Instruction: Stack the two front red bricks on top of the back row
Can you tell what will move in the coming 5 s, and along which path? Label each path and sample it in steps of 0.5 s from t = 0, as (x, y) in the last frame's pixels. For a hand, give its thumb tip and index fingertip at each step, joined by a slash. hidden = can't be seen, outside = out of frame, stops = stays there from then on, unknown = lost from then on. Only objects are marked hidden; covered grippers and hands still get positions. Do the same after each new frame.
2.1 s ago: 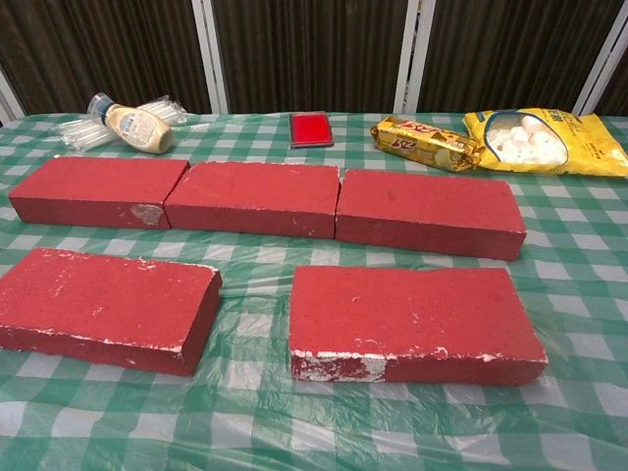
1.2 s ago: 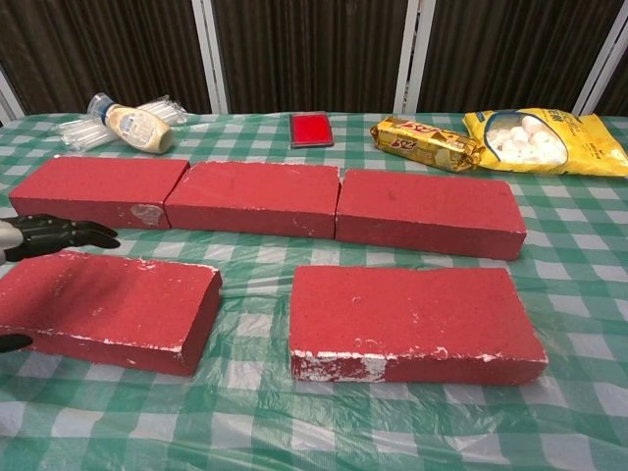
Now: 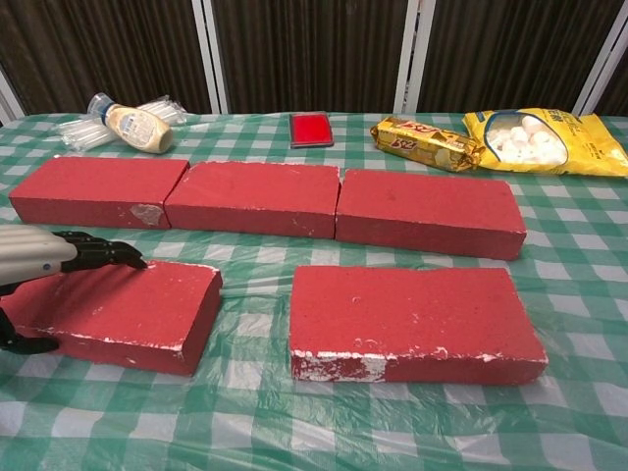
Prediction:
red brick with chipped edges: (104, 309) (107, 301) (106, 297) (107, 287) (126, 242) (154, 175) (175, 156) (179, 163) (177, 171) (180, 169) (182, 170)
left robot hand: (59, 344)/(147, 266) (63, 337)/(150, 260) (65, 336)/(151, 256) (66, 326)/(150, 246) (90, 278)/(165, 203) (130, 207)/(190, 138) (155, 182)/(207, 122) (159, 188)/(212, 131) (157, 195)/(210, 137) stops

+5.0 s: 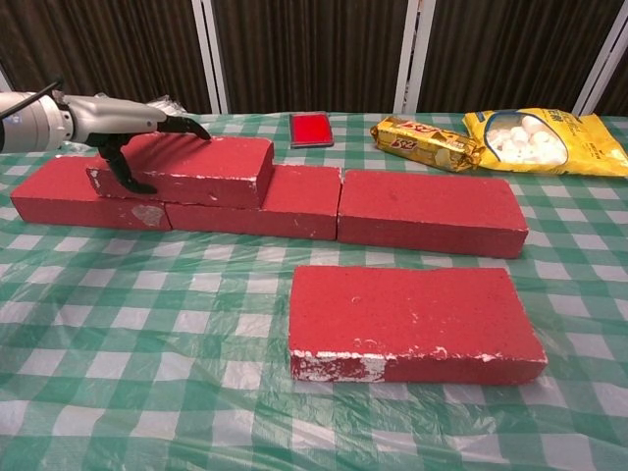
red brick with large white worn patch: (413, 324) (413, 324) (413, 324) (413, 324) (413, 324) (411, 322) (414, 283) (410, 219) (399, 155) (385, 167) (364, 171)
left robot hand: (157, 191)/(210, 138) (154, 180)/(209, 121) outside outside outside outside outside outside outside outside outside
right robot hand: outside outside (581, 381)/(496, 233) (514, 379)/(442, 249) (444, 377)/(386, 262) (422, 376)/(371, 265) (422, 338)/(378, 225) (416, 268)/(382, 166) (402, 192)/(379, 112) (389, 201)/(362, 127) (367, 203)/(345, 131)

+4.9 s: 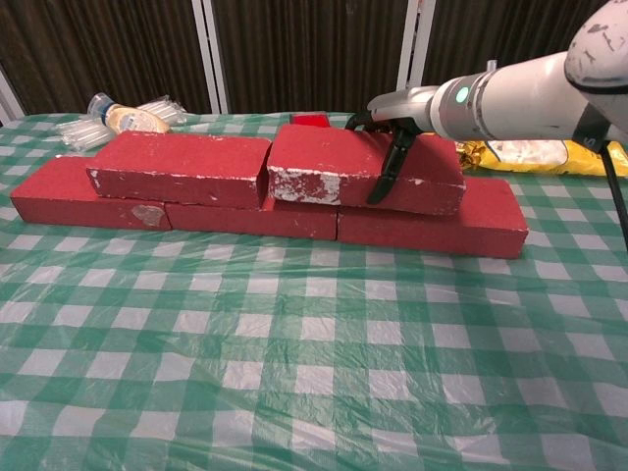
red brick with large white worn patch: (365, 170) (359, 176) (355, 179) (353, 181) (353, 181) (353, 181) (353, 181) (343, 181) stops
right robot hand: (368, 202)/(345, 130) (362, 206)/(341, 134) (357, 209)/(337, 140) (355, 207)/(334, 138) (406, 180)/(381, 105) (483, 162)/(450, 91) (483, 208)/(446, 162) (466, 222)/(436, 177) (491, 205)/(453, 147) outside outside

